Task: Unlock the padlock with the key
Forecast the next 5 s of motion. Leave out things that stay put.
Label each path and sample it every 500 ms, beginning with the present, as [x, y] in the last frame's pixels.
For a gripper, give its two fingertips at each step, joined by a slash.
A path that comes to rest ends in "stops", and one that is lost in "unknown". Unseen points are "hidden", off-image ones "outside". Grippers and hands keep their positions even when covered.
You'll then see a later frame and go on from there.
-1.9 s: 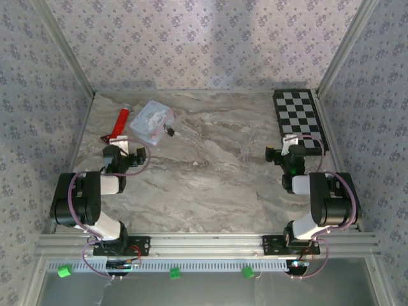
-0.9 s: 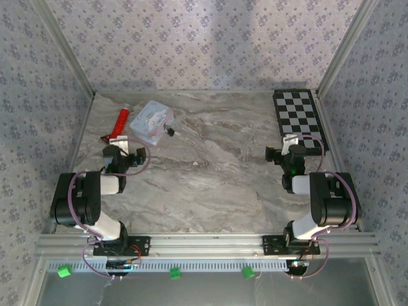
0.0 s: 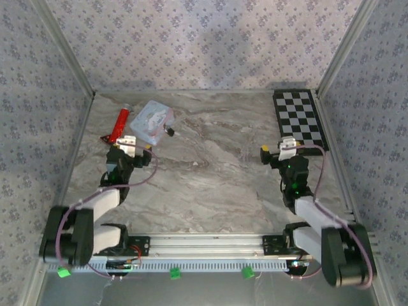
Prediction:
robot's left gripper: [123, 144]/[146, 146] [113, 148]/[136, 142] [130, 170]/[149, 162] [154, 179]/[172, 176] [153, 179]/[171, 180] [153, 179]/[171, 180] [153, 179]/[170, 180] [153, 179]/[170, 180] [153, 179]/[171, 179] [153, 179]/[171, 180] [157, 185]/[173, 180]
robot's right gripper: [266, 145]/[290, 142] [281, 143]/[302, 150] [267, 167]/[288, 177] [261, 196]/[278, 205] [256, 199]/[269, 204] [256, 197]/[264, 198] [258, 198]/[263, 198] [258, 198]/[263, 199] [259, 199]/[262, 199] [261, 197]/[262, 197] [246, 189]/[246, 189]

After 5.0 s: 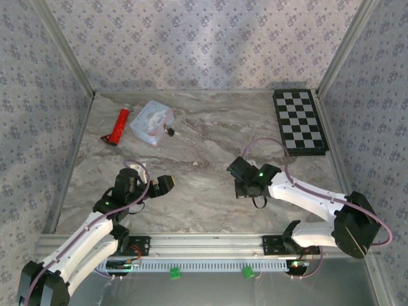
robot's left gripper: [157, 185]/[173, 180] [169, 187]/[177, 174] [178, 179]/[178, 162] [179, 176]/[176, 159] [177, 173]/[174, 160] [178, 172]/[175, 158] [175, 168]/[172, 158] [174, 170]/[173, 161] [175, 177]/[174, 164] stops
robot's right gripper: [246, 189]/[246, 189] [220, 177]/[220, 177] [194, 162]/[194, 162] [178, 161]/[178, 161] [176, 163]/[176, 163] [173, 174]/[173, 174] [176, 174]/[176, 174] [177, 174]/[177, 174] [175, 169]/[176, 169] [171, 169]/[172, 169] [172, 171]/[172, 171]

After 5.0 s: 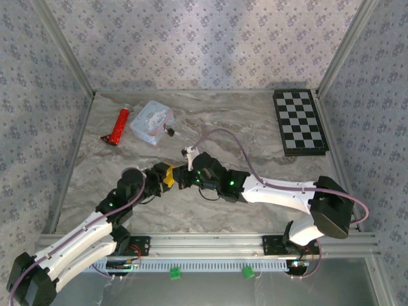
small metal key: [171, 167] [173, 167] [173, 171] [181, 172] [187, 168] [191, 156] [194, 153] [194, 153] [195, 152] [195, 152] [204, 152]
robot's left gripper: [174, 174]/[173, 166] [174, 173]/[173, 168] [173, 172]/[172, 169] [168, 167]/[168, 167] [177, 148]/[177, 148] [193, 144]/[193, 143] [196, 141]/[196, 141] [197, 144]/[197, 144] [197, 143]/[197, 143] [199, 144]/[199, 144] [189, 146]/[192, 142]
robot's right gripper: [172, 171]/[172, 171] [175, 170]/[175, 170] [175, 174]/[175, 174] [174, 175]/[183, 172] [188, 169]/[197, 169] [197, 155]/[203, 156] [195, 156]/[198, 156] [198, 154]/[199, 154] [197, 154]/[198, 154] [197, 153]/[198, 153] [201, 155]/[201, 155]

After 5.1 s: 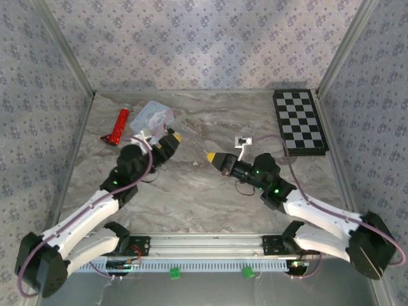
small metal key: [206, 152] [224, 163] [238, 173] [241, 176] [240, 179] [237, 183] [234, 186] [222, 185] [213, 184] [203, 182] [203, 182]
small black padlock: [170, 131] hidden hidden hidden hidden hidden hidden hidden hidden [198, 177] [199, 175]
light blue and pink box: [152, 122] [152, 122] [152, 122] [152, 122] [157, 127] [164, 133] [171, 138] [187, 151] [190, 155] [193, 158] [194, 157]
robot's left gripper: [174, 145]/[180, 137] [161, 148]/[174, 141] [165, 144]/[176, 137] [167, 135]/[174, 129] [167, 131]/[169, 128] [167, 133]/[168, 132] [178, 153]/[180, 152] [193, 170]/[194, 169] [196, 177]/[197, 175] [197, 176]/[198, 175] [198, 174]/[200, 173]
robot's right gripper: [208, 155]/[208, 155] [234, 166]/[234, 166] [241, 176]/[241, 176] [243, 179]/[244, 179] [244, 179]/[244, 179] [244, 185]/[245, 185] [238, 189]/[239, 190] [223, 189]/[223, 189] [215, 186]/[215, 186] [207, 184]/[207, 184] [207, 184]/[207, 184]

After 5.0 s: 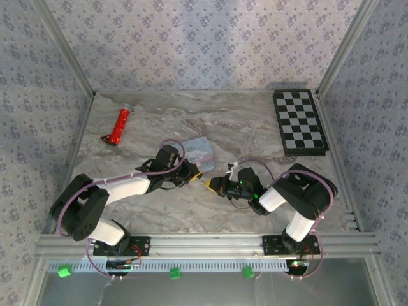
small metal key: [203, 182] [205, 178] [206, 176] [206, 174] [207, 171] [207, 167] [208, 165] [206, 167] [205, 170] [206, 173] [207, 177]
small black padlock: [199, 175] [200, 173] [201, 171] [202, 169] [202, 167] [203, 164] [204, 163] [204, 163] [204, 166] [205, 169] [207, 172]
light blue and pink box: [194, 157] [194, 156] [196, 155] [197, 155] [197, 154] [198, 152] [199, 152] [199, 152] [199, 153] [201, 155] [202, 156]
robot's left gripper: [198, 174]/[200, 173] [199, 173]/[200, 171] [201, 170]/[202, 169] [202, 169]/[203, 168] [202, 167]/[203, 166] [203, 163]/[204, 162] [203, 162]/[204, 160] [203, 162]/[204, 161] [204, 167]/[206, 165] [205, 169]/[207, 167] [206, 171]/[208, 168]
robot's right gripper: [206, 184]/[207, 184] [207, 180]/[207, 180] [208, 177]/[208, 177] [210, 175]/[210, 175] [209, 172]/[209, 172] [209, 168]/[209, 168] [210, 166]/[210, 167] [207, 168]/[207, 168] [207, 174]/[207, 174] [207, 176]/[207, 176] [209, 178]/[209, 179]

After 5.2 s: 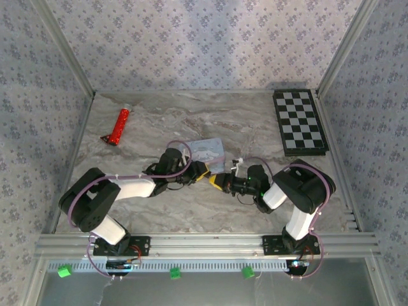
small metal key: [208, 178] [211, 183] [215, 187] [221, 186] [228, 185] [232, 184] [229, 186] [220, 186] [217, 183] [215, 181] [214, 180]
robot's left gripper: [206, 172]/[208, 169] [204, 177]/[208, 172] [199, 181]/[206, 177] [197, 185]/[206, 184] [204, 176]/[211, 175] [200, 177]/[203, 176] [207, 180]/[210, 179] [213, 177]/[215, 176] [213, 173]/[215, 171] stops
robot's right gripper: [210, 180]/[210, 180] [211, 186]/[212, 186] [216, 189]/[216, 189] [224, 184]/[224, 184] [233, 181]/[233, 181] [234, 187]/[235, 187] [229, 192]/[229, 192] [221, 188]/[221, 189] [217, 185]/[217, 185] stops

